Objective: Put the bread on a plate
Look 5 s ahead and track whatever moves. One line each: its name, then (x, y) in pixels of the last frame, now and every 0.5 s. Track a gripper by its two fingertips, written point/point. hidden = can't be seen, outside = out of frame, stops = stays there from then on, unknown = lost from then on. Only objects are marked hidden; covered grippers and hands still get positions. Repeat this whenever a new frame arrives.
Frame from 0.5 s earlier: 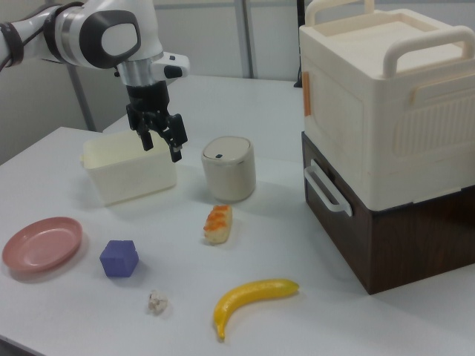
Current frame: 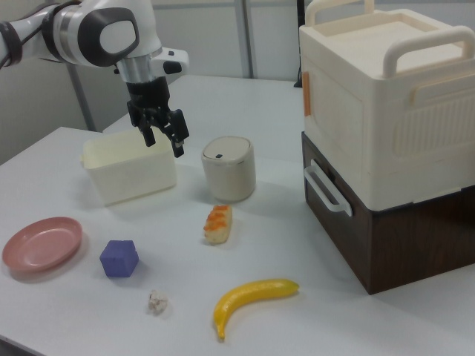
toasted bread roll: (218, 224) (218, 224) (218, 224) (218, 224) (218, 224) (218, 224) (218, 224) (218, 224) (218, 224) (214, 221) (182, 196)
gripper: (178, 155)/(152, 145) (179, 154)/(153, 144) (177, 154)/(151, 145) (177, 155)/(150, 145) (177, 160)/(151, 152) (186, 188)/(162, 184) (210, 199)/(185, 197) (217, 211)/(192, 211) (227, 215)/(203, 214) (218, 219)/(213, 219) (209, 204)/(206, 204)

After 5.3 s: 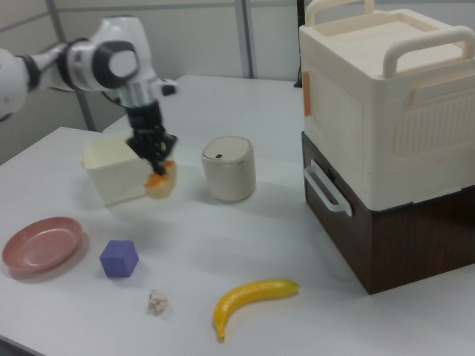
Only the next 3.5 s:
toasted bread roll: (161, 179) (91, 175) (70, 198) (53, 223) (48, 232) stops
gripper: (161, 174)/(158, 174) (92, 167)/(89, 167) (23, 192)/(20, 192) (27, 193)/(8, 194) (47, 184)/(18, 185) (116, 164)/(86, 161) (171, 151)/(142, 146) (177, 144)/(148, 136)

